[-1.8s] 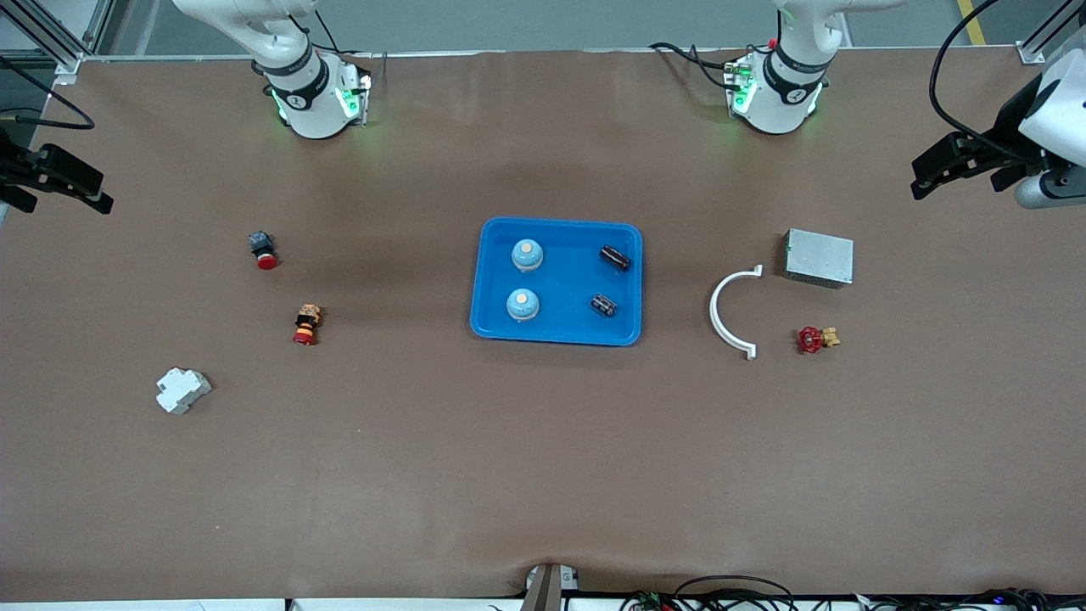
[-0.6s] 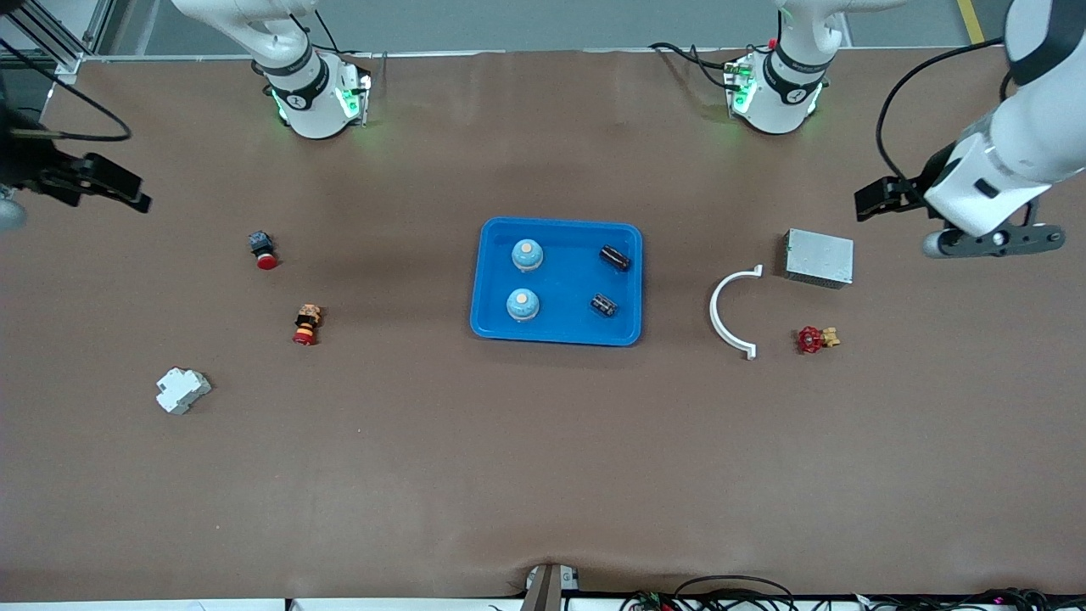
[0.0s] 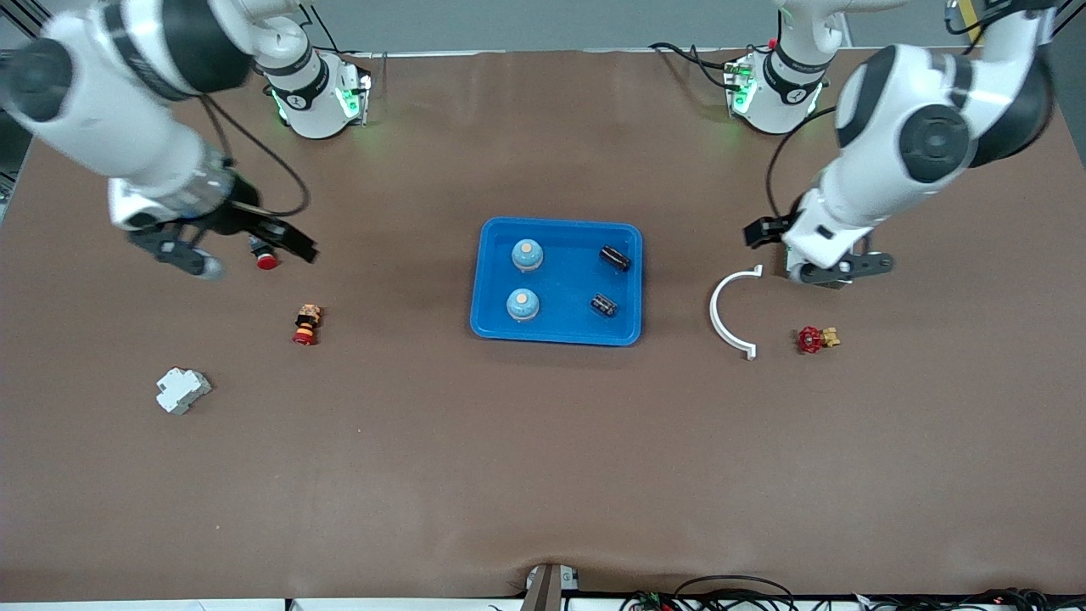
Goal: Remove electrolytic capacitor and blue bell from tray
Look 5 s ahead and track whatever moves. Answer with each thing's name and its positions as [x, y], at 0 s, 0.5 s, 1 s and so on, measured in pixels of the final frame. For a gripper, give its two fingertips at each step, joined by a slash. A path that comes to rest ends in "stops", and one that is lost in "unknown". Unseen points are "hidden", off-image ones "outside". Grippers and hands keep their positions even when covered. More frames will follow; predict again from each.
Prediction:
blue bell: [523, 305] [523, 305] [523, 305] [523, 305] [523, 305] [523, 305] [520, 307] hidden hidden [297, 307] [268, 306]
long dark electrolytic capacitor: [614, 258] [614, 258] [614, 258] [614, 258] [614, 258] [614, 258] [621, 265] [673, 278] [719, 291] [702, 293] [695, 288]
robot's left gripper: [756, 244]/[808, 236] [685, 251]/[728, 235] [641, 269]/[671, 247] [618, 268]/[637, 246] [608, 269]/[624, 247] [608, 264]/[618, 250] [613, 274]/[620, 264] [677, 275]/[685, 263] [728, 291]/[737, 280] [702, 296]/[709, 284] [690, 283]/[698, 272]
robot's right gripper: [264, 235]/[309, 256] [382, 236]/[419, 263] [447, 254]/[479, 282] [480, 283]/[510, 313] [494, 291]/[523, 321] [504, 285]/[533, 315] [510, 296]/[529, 316] [497, 291]/[517, 312] [406, 299]/[435, 316] [293, 299]/[326, 309] [242, 303]/[274, 308]

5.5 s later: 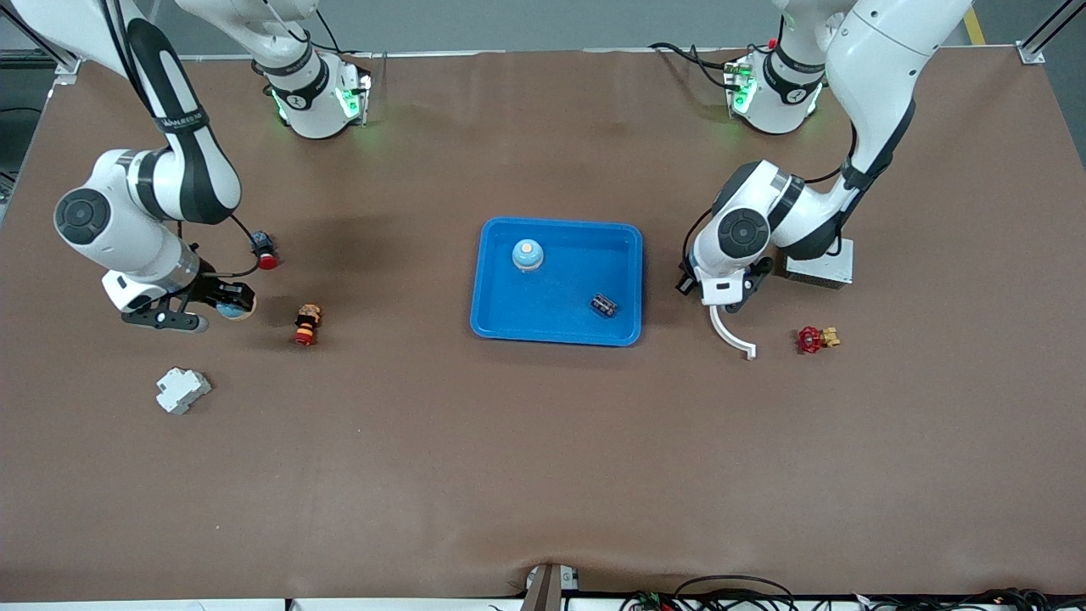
blue bell: [233, 304] [258, 312] stops
robot's left gripper: [685, 279]/[697, 265] [680, 306]/[703, 271] [639, 305]/[663, 266] [595, 309]/[616, 270] [595, 319]/[614, 281] [594, 322]/[613, 286] [596, 312]/[603, 299] [624, 319]/[631, 304] [708, 305]/[718, 290] [778, 297]/[788, 283] [764, 294]/[775, 282]
robot's right gripper: [218, 303]/[248, 307] [243, 309]/[270, 313] [247, 312]/[274, 316] [249, 315]/[275, 320] [244, 315]/[278, 320] [251, 315]/[292, 320] [303, 297]/[343, 313] [395, 272]/[432, 292] [468, 241]/[502, 264] [508, 245]/[539, 270] [516, 247]/[547, 272]

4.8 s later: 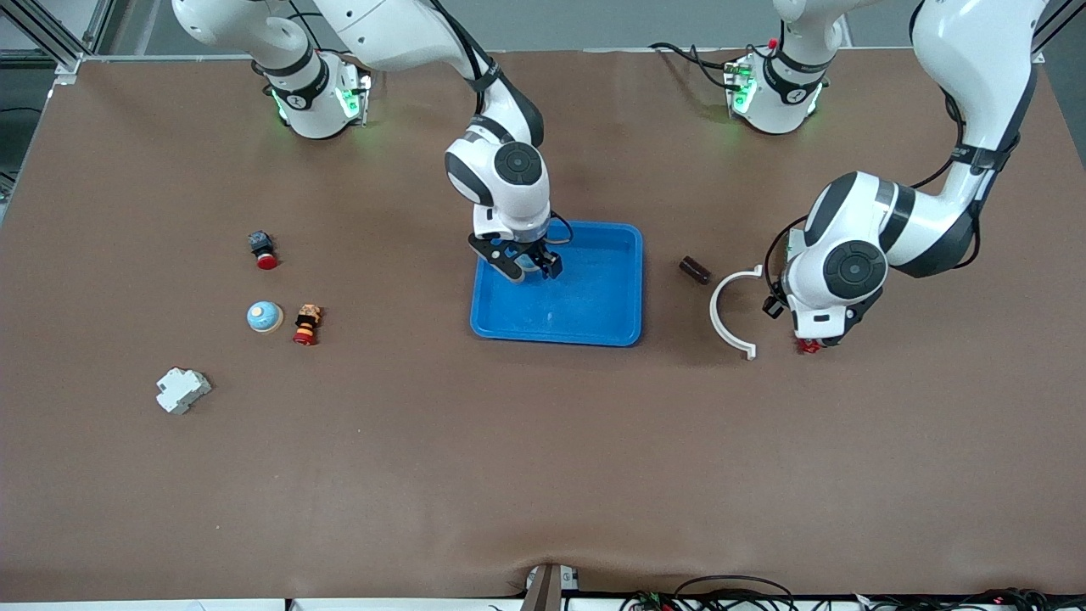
blue bell: [528, 255] [528, 255] [528, 255] [524, 267] [456, 283] [338, 311] [272, 321] [237, 337] [232, 355] [236, 368] [239, 374]
robot's left gripper: [774, 293]/[785, 281] [768, 298]/[779, 287] [765, 301]/[775, 290] [773, 320]/[800, 292] [778, 320]/[816, 283] [816, 318]/[870, 291] [851, 292]/[917, 272] [872, 277]/[943, 259] [887, 248]/[957, 234] [888, 216]/[957, 205] [896, 208]/[965, 196]
robot's right gripper: [515, 248]/[546, 273] [517, 246]/[548, 270] [522, 250]/[544, 267] [513, 260]/[535, 278] [437, 273]/[464, 290] [318, 303]/[349, 315] [245, 316]/[276, 324] [218, 333]/[250, 338] [212, 355]/[243, 359] [220, 367]/[250, 370] [225, 374]/[255, 378]

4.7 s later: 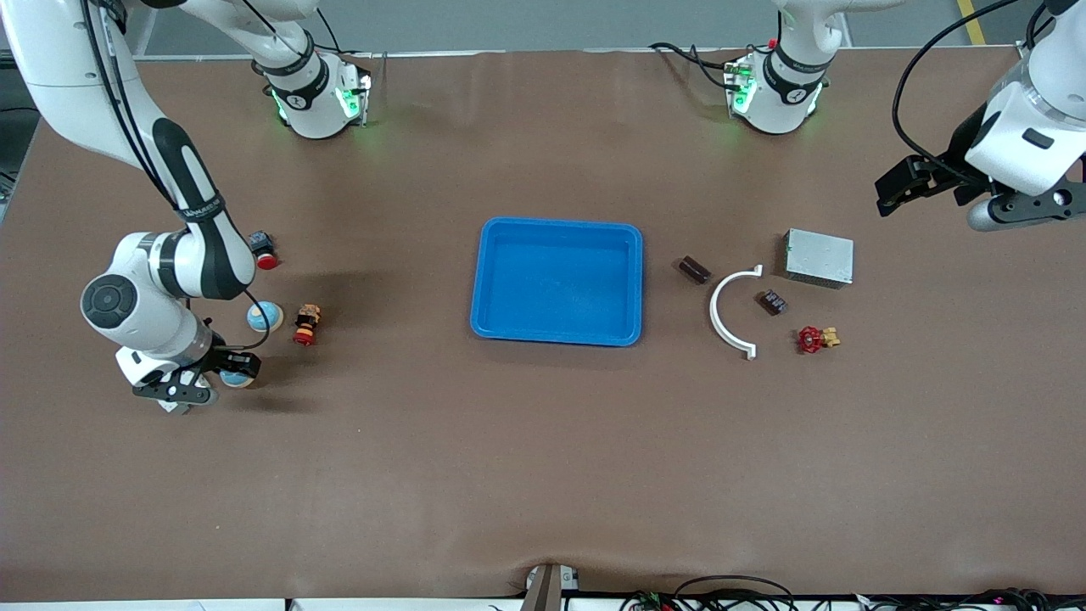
robot's right gripper: [222, 370]/[252, 373] [225, 376]/[255, 379] [228, 378]/[257, 381] [216, 379]/[253, 383] [213, 378]/[257, 384] [215, 379]/[258, 384] [219, 379]/[262, 384] [224, 380]/[267, 385] [227, 380]/[270, 386] [224, 382]/[267, 387] [191, 361]/[239, 366]

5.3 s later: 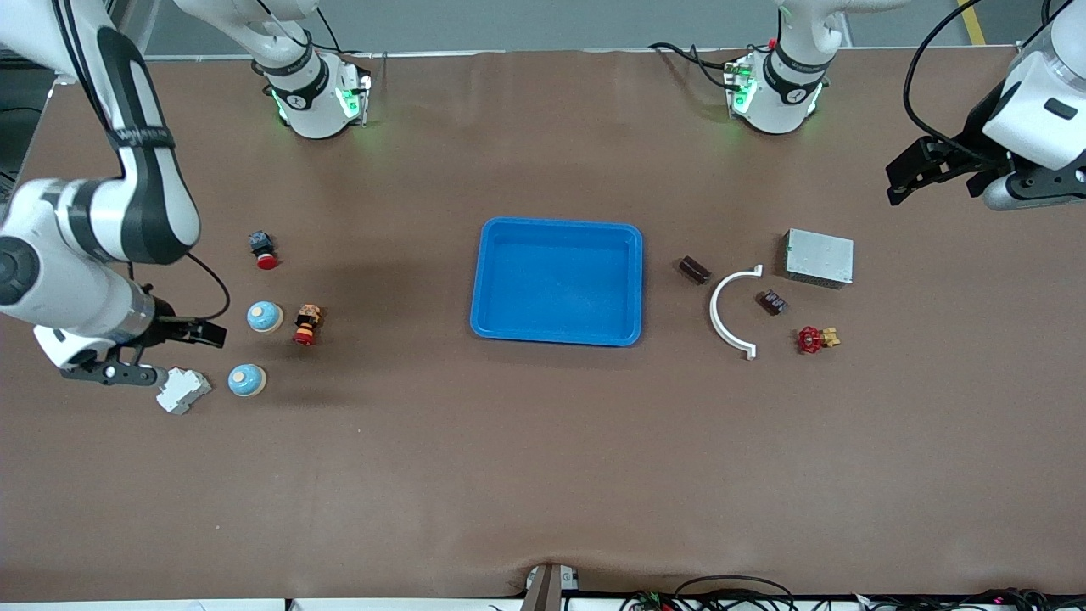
robot's left gripper: [896, 198]/[968, 189] [896, 189]/[968, 180] [894, 177]/[965, 168] [892, 171]/[963, 162] [890, 172]/[961, 163] [892, 173]/[963, 164] [893, 182]/[965, 173] [900, 182]/[971, 173] [919, 185]/[991, 173] stops
robot's right gripper: [166, 336]/[219, 341] [133, 285]/[192, 291] [79, 249]/[147, 257] [73, 219]/[140, 226] [63, 209]/[131, 215] [63, 209]/[131, 214] [62, 213]/[132, 211] [52, 214]/[125, 213] stops

